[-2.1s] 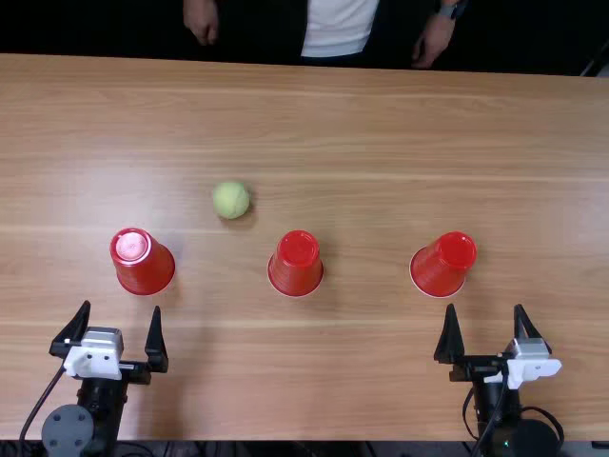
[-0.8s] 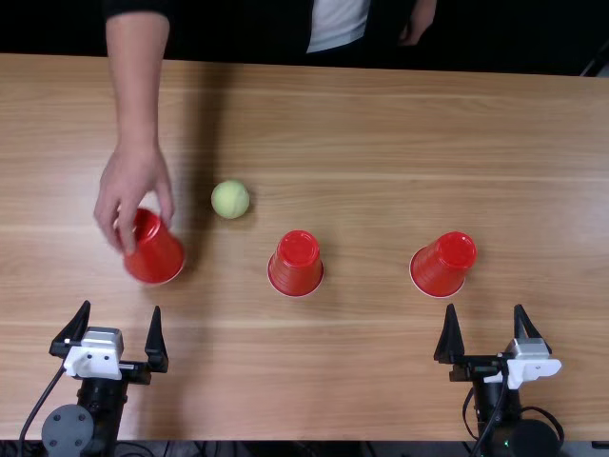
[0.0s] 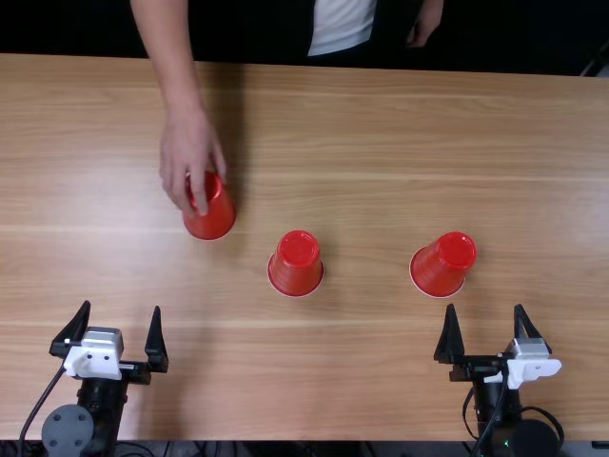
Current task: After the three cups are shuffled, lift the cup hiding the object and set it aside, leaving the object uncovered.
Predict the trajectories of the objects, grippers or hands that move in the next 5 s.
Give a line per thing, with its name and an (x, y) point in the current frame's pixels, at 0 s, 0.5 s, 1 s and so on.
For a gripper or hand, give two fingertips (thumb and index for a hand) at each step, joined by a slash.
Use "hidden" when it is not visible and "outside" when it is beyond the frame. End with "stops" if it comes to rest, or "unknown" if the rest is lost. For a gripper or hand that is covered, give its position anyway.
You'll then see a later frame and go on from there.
red plastic cup: (207, 206) (156, 238) (170, 259) (210, 276) (251, 294) (287, 265) (292, 257) (296, 268) (327, 294) (396, 268) (438, 252)
red plastic cup: (296, 264) (296, 264) (272, 255) (236, 243) (201, 230) (166, 248) stops
red plastic cup: (442, 265) (442, 265) (442, 265) (442, 265) (442, 265) (442, 265) (442, 265) (431, 255) (383, 223) (325, 246) (292, 259)
hand on the left: (223, 179)/(203, 213) (172, 213)/(142, 249) (182, 228)/(158, 263) (214, 238)/(205, 269) (247, 248)/(252, 275) (284, 219)/(294, 241) (272, 179)/(280, 211) (287, 204)/(291, 234) (333, 252)/(334, 280) (403, 223)/(410, 250) (396, 177)/(404, 199)
hand on the right: (409, 41)/(408, 47) (394, 44)/(394, 52) (346, 79)/(341, 90) (283, 130)/(270, 145) (220, 182)/(200, 199) (191, 219)/(166, 226) (328, 176)/(333, 204) (405, 175)/(415, 210) (395, 168)/(393, 201) (337, 187)/(329, 219) (320, 166)/(309, 193)

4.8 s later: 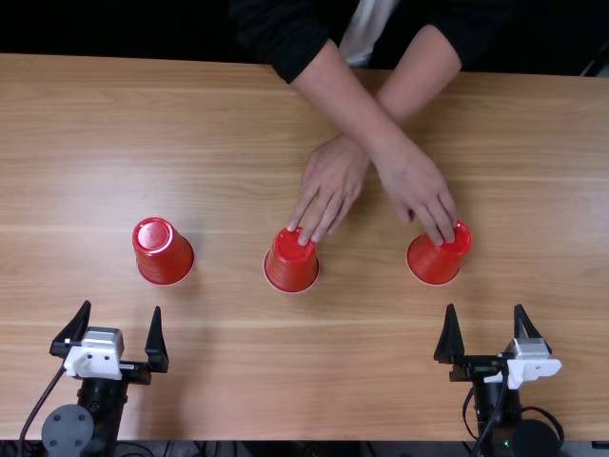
hand on the left: (444, 205)/(455, 231) (325, 134)/(327, 151) (205, 64)/(199, 70) (181, 38)/(174, 42) (211, 42)/(207, 49) (216, 45)/(212, 54) (218, 49)/(214, 59) stops
hand on the right: (303, 198)/(290, 229) (347, 118)/(338, 138) (391, 39)/(386, 46) (412, 29)/(409, 33) (417, 58)/(415, 65) (425, 62)/(424, 67) (437, 54)/(434, 61) (422, 57)/(419, 63) stops
robot's left gripper: (93, 301)/(158, 307) (93, 301)/(158, 307) (93, 301)/(158, 307) (92, 300)/(158, 307) (47, 293)/(129, 298) (43, 270)/(124, 276) (40, 257)/(120, 262) (51, 263)/(127, 268) (55, 266)/(130, 271) (59, 263)/(133, 269) (67, 263)/(139, 271)
robot's right gripper: (451, 304)/(517, 303) (451, 304)/(517, 303) (451, 304)/(517, 303) (455, 303)/(522, 302) (486, 300)/(562, 302) (490, 276)/(567, 278) (483, 262)/(556, 262) (465, 242)/(533, 238) (455, 225)/(518, 220) (429, 229)/(487, 220) (422, 237)/(477, 229)

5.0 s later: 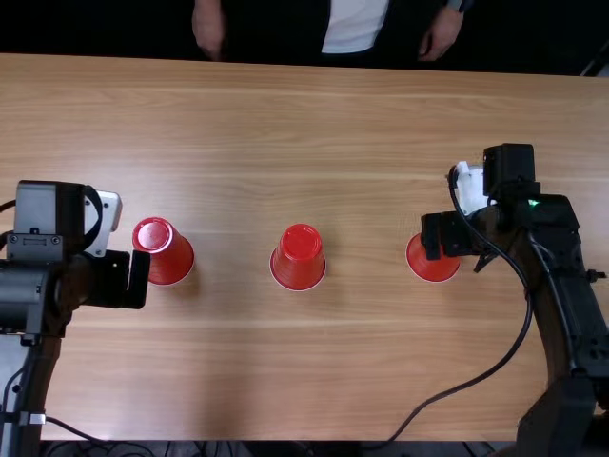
red plastic cup: (438, 248) (438, 248) (436, 244) (446, 223) (486, 223) (507, 275) (502, 302) (501, 307) stops
yellow tennis ball: hidden hidden hidden (430, 244) (431, 241) (432, 235) stops
robot's left gripper: (67, 263)/(139, 271) (67, 263)/(139, 271) (67, 263)/(139, 271) (67, 263)/(139, 271) (67, 262)/(139, 270) (71, 261)/(144, 270) (71, 261)/(144, 270) (72, 260)/(144, 269) (69, 261)/(142, 270) (62, 274)/(138, 282) (59, 313)/(135, 319)
robot's right gripper: (422, 237)/(477, 229) (418, 244)/(470, 237) (427, 236)/(459, 232) (437, 202)/(473, 199) (486, 206)/(524, 208) (499, 270)/(534, 275) (491, 294)/(528, 299) (493, 279)/(546, 286) (449, 232)/(512, 222) (404, 249)/(467, 232) (423, 298)/(490, 283)

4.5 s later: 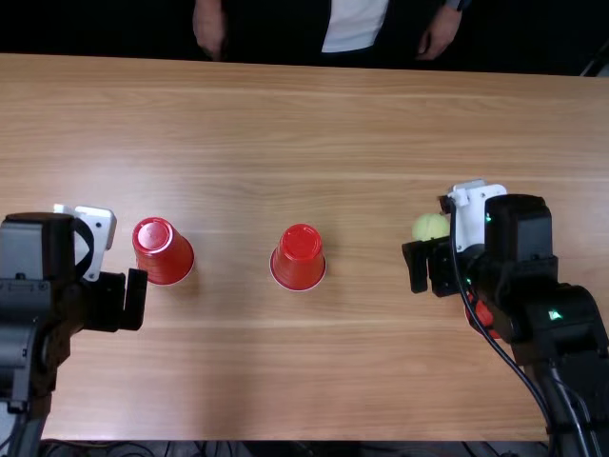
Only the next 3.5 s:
hand on the left: (223, 50)/(217, 61) (223, 50)/(217, 61) (223, 50)/(217, 61) (223, 50)/(217, 61) (224, 50)/(218, 61) (227, 50)/(221, 60) (241, 44)/(236, 54) (264, 30)/(257, 40)
hand on the right: (421, 52)/(417, 59) (421, 53)/(418, 60) (422, 54)/(419, 61) (422, 55)/(420, 62) (422, 55)/(419, 62) (424, 56)/(420, 62) (438, 58)/(432, 64) (459, 59)/(453, 65)
robot's left gripper: (62, 272)/(138, 280) (59, 313)/(135, 319) (66, 334)/(139, 336) (69, 339)/(139, 338) (71, 302)/(140, 301) (79, 302)/(146, 302) stops
robot's right gripper: (403, 246)/(466, 229) (421, 295)/(488, 280) (450, 329)/(520, 322) (462, 342)/(532, 341) (475, 312)/(550, 312) (452, 303)/(518, 303) stops

